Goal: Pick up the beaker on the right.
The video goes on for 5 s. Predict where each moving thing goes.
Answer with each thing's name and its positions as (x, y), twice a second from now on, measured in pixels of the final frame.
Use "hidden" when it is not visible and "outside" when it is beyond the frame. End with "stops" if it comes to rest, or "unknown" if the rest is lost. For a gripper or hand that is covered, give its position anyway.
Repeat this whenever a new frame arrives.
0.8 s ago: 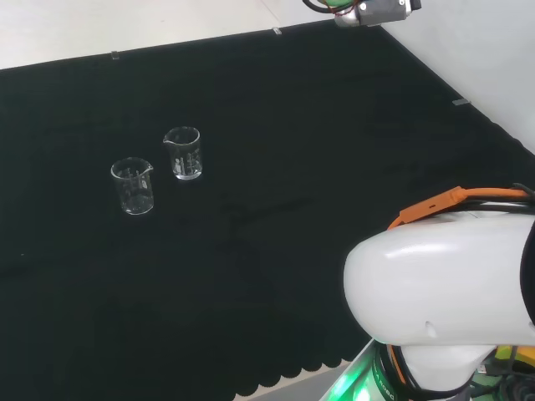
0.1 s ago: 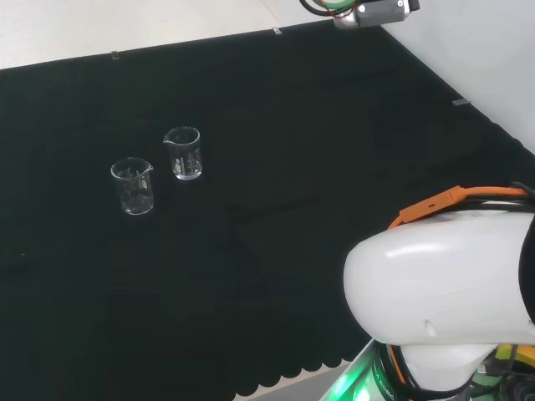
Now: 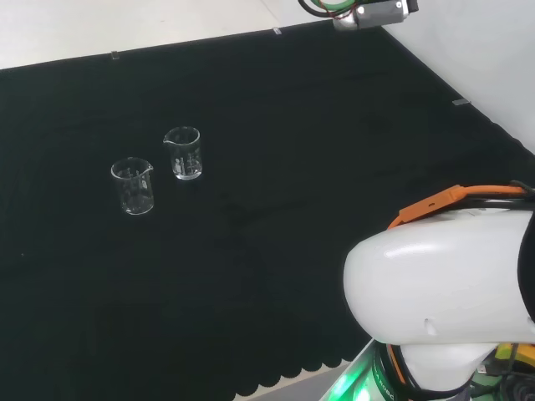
robot's hand: outside outside (292, 12) (281, 50) (275, 66) (247, 83) (224, 112) (222, 122) (213, 130) (200, 135) (191, 139)

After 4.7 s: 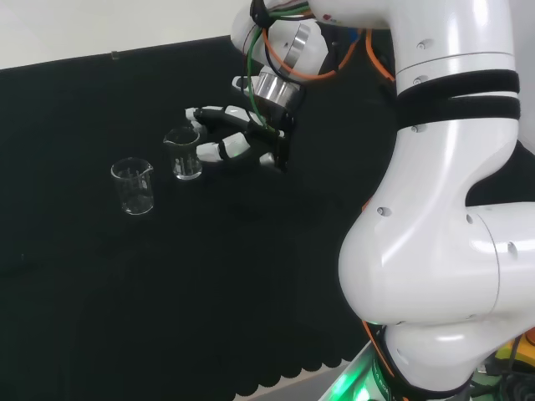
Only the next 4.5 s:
clear glass beaker: (184, 153) (184, 153) (184, 153) (184, 153) (184, 153) (184, 153) (183, 153) (183, 154) (185, 152) (190, 140)
robot's hand: (197, 136) (187, 142) (183, 144) (182, 145) (179, 143) (179, 145) (178, 146) (172, 145) (177, 142) (185, 136)

